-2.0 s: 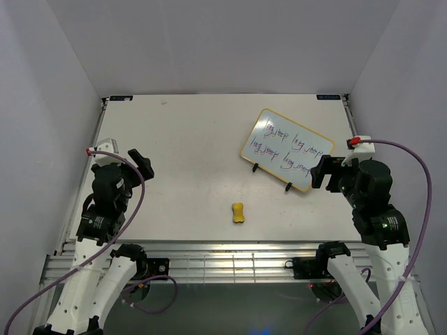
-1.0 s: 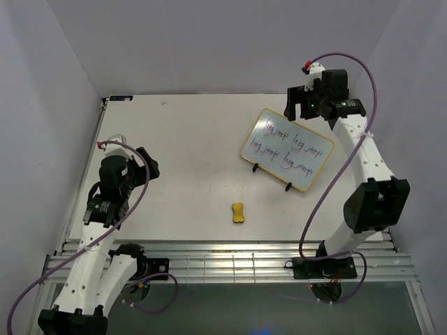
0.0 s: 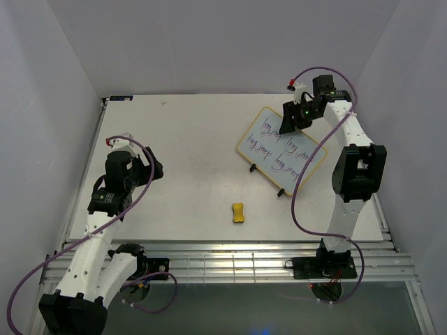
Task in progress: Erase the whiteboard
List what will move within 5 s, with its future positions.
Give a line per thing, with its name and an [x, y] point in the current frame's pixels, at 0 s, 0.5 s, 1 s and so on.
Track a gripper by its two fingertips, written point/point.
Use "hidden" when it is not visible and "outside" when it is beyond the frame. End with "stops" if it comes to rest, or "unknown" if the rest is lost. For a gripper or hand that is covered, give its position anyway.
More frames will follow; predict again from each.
yellow-framed whiteboard: [281, 151] [281, 152] [281, 153] [281, 153] [290, 147] [305, 139] [315, 161] [317, 165] [313, 169] [312, 169] [282, 176]
yellow bone-shaped eraser: [238, 213] [238, 213] [238, 213] [238, 213] [238, 213] [238, 213] [238, 213] hidden hidden hidden [202, 175]
robot's left gripper: [138, 172]/[160, 165] [139, 172]/[161, 165] [139, 172]/[161, 165] [139, 171]/[161, 165] [137, 171]/[159, 164] [144, 169]/[165, 161] [223, 202]/[247, 206] [225, 213]/[243, 215] [231, 209]/[246, 211] [234, 210]/[242, 211] [214, 189]/[222, 188]
robot's right gripper: [280, 133]/[289, 130] [280, 134]/[286, 132] [282, 136]/[285, 134] [283, 136]/[284, 135] [292, 127]/[293, 127] [314, 127]/[315, 126] [324, 150]/[325, 149] [325, 153]/[326, 153] [320, 157]/[322, 156] [318, 157]/[319, 157] [294, 157]/[295, 157]

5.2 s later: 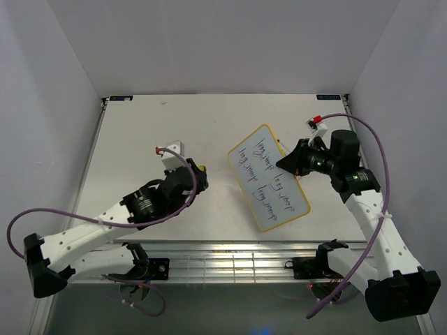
yellow-framed whiteboard: [269, 179] [247, 202] [245, 206] [244, 207] [243, 209] stops
yellow bone-shaped eraser: [202, 175] [208, 183] [220, 180] [225, 175] [228, 175] [231, 175] [225, 171] [225, 175] [227, 181] stops
robot's left gripper: [196, 175]/[204, 173] [202, 184]/[210, 184] [219, 181]/[227, 182] [221, 171]/[228, 172] [224, 172]/[230, 172] [232, 176]/[239, 177] [219, 167]/[226, 167] [225, 177]/[231, 178] [223, 177]/[229, 178] [218, 177]/[224, 178] [234, 184]/[241, 187]
robot's right gripper: [277, 162]/[277, 162] [253, 183]/[253, 183] [250, 185]/[251, 185] [248, 187]/[249, 187] [246, 188]/[247, 188] stops

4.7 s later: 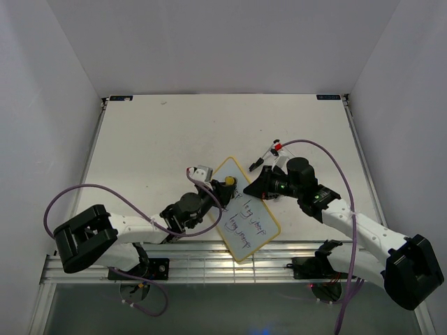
yellow-framed whiteboard: [241, 209] [240, 208] [240, 209] [241, 208] [240, 207] [241, 207] [241, 207] [238, 205] [236, 205] [235, 204] [234, 201]
yellow bone-shaped eraser: [230, 186] [224, 181] [229, 187] [236, 195] [230, 189] [238, 196] [249, 206] [242, 204] [240, 205] [243, 209] [231, 192]
robot's left gripper: [228, 183]/[234, 185] [227, 180]/[234, 182] [227, 184]/[234, 186] [234, 192]/[241, 194] [226, 184]/[232, 186] [239, 200]/[246, 203] [249, 204]/[256, 208] [242, 202]/[249, 206] [233, 197]/[239, 200] [245, 210]/[252, 215] [228, 188]/[235, 191]

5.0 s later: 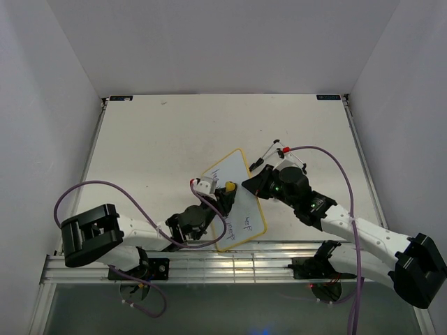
yellow-framed whiteboard: [233, 201] [235, 204] [238, 202] [239, 202] [241, 201] [243, 200] [243, 197] [244, 196] [242, 197] [240, 198] [241, 201]
yellow bone-shaped eraser: [230, 191] [235, 193] [244, 195] [249, 201] [254, 211] [260, 220] [253, 213] [250, 210] [246, 211] [228, 201] [216, 191]
robot's left gripper: [228, 188]/[235, 190] [235, 191]/[242, 194] [243, 194]/[250, 197] [249, 199]/[256, 202] [248, 209]/[254, 214] [262, 219]/[268, 225] [254, 210]/[260, 215] [250, 209]/[256, 214] [256, 217]/[262, 223] [225, 195]/[231, 198] [209, 188]/[216, 188]
robot's right gripper: [243, 182]/[244, 182] [244, 185]/[244, 185] [247, 183]/[248, 183] [248, 183]/[249, 183] [246, 183]/[247, 183] [249, 179]/[250, 179] [248, 175]/[249, 175] [249, 175]/[250, 175] [248, 177]/[249, 177] [245, 176]/[246, 176] [248, 184]/[249, 184]

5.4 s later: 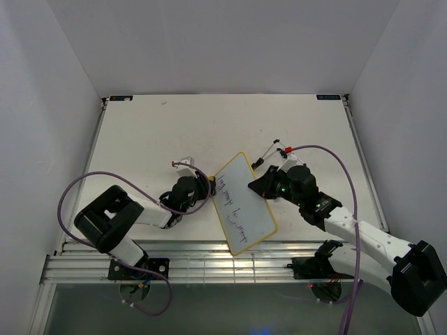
yellow bone-shaped eraser: [211, 184] [219, 182] [220, 181] [218, 184] [226, 185] [226, 179] [219, 173] [228, 179] [221, 195] [231, 199] [240, 198]
robot's left gripper: [209, 183]/[215, 182] [218, 179]/[224, 177] [219, 180]/[224, 178] [212, 185]/[217, 183] [230, 182]/[236, 182] [216, 175]/[221, 174] [219, 172]/[225, 171] [231, 176]/[237, 177] [218, 195]/[223, 195] [227, 198]/[233, 198] [242, 197]/[248, 199]
robot's right gripper: [249, 184]/[250, 184] [250, 183]/[250, 183] [249, 183]/[250, 183] [249, 184]/[250, 184] [250, 182]/[251, 182] [249, 185]/[250, 185] [249, 185]/[250, 185] [249, 186]/[250, 186] [252, 186]/[253, 186] [255, 182]/[256, 182] [259, 180]/[260, 181]

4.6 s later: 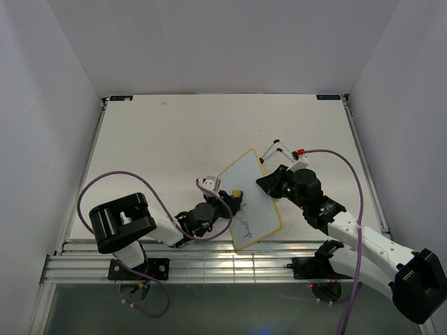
yellow bone-shaped eraser: [236, 199] [242, 198] [239, 199] [243, 206] [228, 207] [237, 211] [243, 217] [231, 217] [251, 225] [247, 225] [236, 224]
robot's left gripper: [236, 197]/[242, 199] [240, 196]/[246, 197] [231, 191]/[237, 191] [244, 207]/[250, 211] [222, 205]/[228, 206] [234, 209]/[240, 211] [244, 215]/[250, 218] [229, 215]/[235, 217] [254, 225]/[260, 229] [244, 224]/[250, 227] [233, 223]/[240, 223]
robot's right gripper: [257, 180]/[257, 180] [259, 180]/[260, 180] [259, 182]/[259, 182] [259, 184]/[259, 184] [258, 185]/[259, 185] [261, 184]/[261, 184] [264, 185]/[265, 185] [264, 183]/[265, 184] stops

